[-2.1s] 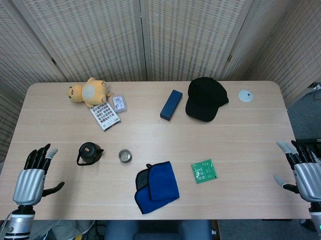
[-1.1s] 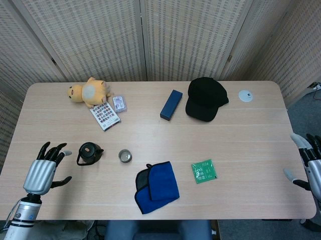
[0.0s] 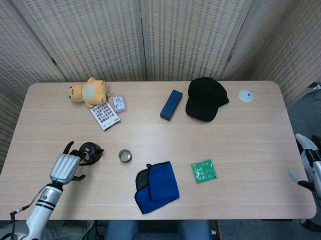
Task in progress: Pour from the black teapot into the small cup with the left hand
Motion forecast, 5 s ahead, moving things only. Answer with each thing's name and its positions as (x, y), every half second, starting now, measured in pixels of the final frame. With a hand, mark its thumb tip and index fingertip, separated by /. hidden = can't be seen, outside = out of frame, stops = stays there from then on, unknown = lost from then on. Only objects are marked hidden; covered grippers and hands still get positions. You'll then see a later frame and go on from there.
black teapot: (90, 154) (90, 154) (90, 154) (90, 154) (90, 154) (90, 154) (90, 154) (90, 155) (90, 157) (90, 160) (87, 162)
left robot hand: (85, 175)/(88, 157) (87, 175)/(90, 156) (87, 176)/(89, 159) (88, 176)/(90, 160) (89, 177)/(91, 161) (89, 178)/(90, 162) (89, 180)/(89, 165) (90, 180)/(89, 169) (94, 177)/(87, 170) (99, 169)/(84, 168) (99, 159)/(81, 164)
right robot hand: (289, 170)/(296, 134) (290, 170)/(297, 135) (290, 171)/(298, 135) (292, 171)/(299, 136) (293, 172)/(301, 136) (294, 172)/(302, 136) (293, 172)/(301, 136) (293, 172)/(301, 136) (293, 171)/(302, 136) stops

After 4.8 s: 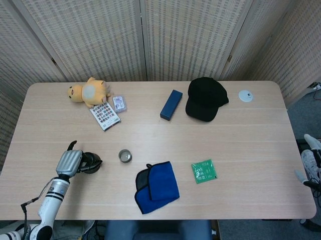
black teapot: (89, 163) (83, 161) (82, 159) (83, 158) (87, 157) (97, 155) (105, 152) (107, 151) (107, 150) stops
left robot hand: (102, 161)/(83, 166) (96, 157)/(77, 161) (90, 153)/(76, 158) (90, 151)/(78, 157) (95, 151)/(83, 157) (105, 149)/(94, 155) (113, 148)/(104, 154) (116, 148)/(108, 153) (118, 149)/(109, 153) (120, 151)/(110, 154) (122, 153)/(111, 154)
right robot hand: (295, 170)/(304, 134) (294, 170)/(304, 135) (295, 171)/(305, 135) (296, 172)/(306, 136) (297, 172)/(307, 136) (297, 171)/(308, 136) (299, 171)/(310, 135) (300, 172)/(311, 136) (301, 172)/(312, 137) (302, 173)/(314, 137) (303, 173)/(315, 137)

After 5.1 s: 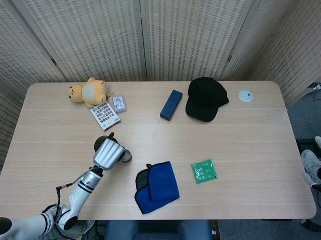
black teapot: (107, 148) (107, 148) (106, 146) (106, 146) (106, 147) (106, 148) (105, 146) (99, 146) (95, 152) (92, 153) (91, 153)
left robot hand: (122, 153)/(111, 154) (122, 154)/(111, 154) (122, 154)/(110, 154) (121, 154)/(110, 154) (121, 153)/(110, 153) (120, 150)/(110, 153) (115, 144)/(107, 149) (104, 140)/(97, 147) (92, 139)/(88, 148) (89, 141)/(85, 149) (88, 143)/(84, 151)

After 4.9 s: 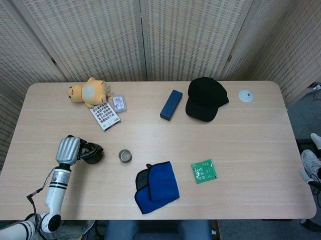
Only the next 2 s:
left robot hand: (88, 143)/(84, 151) (88, 145)/(85, 152) (87, 147)/(85, 150) (83, 158)/(84, 141) (78, 166)/(72, 143)
right robot hand: (299, 170)/(311, 134) (299, 170)/(310, 134) (300, 170)/(312, 134) (298, 170)/(309, 135) (289, 172)/(295, 137)

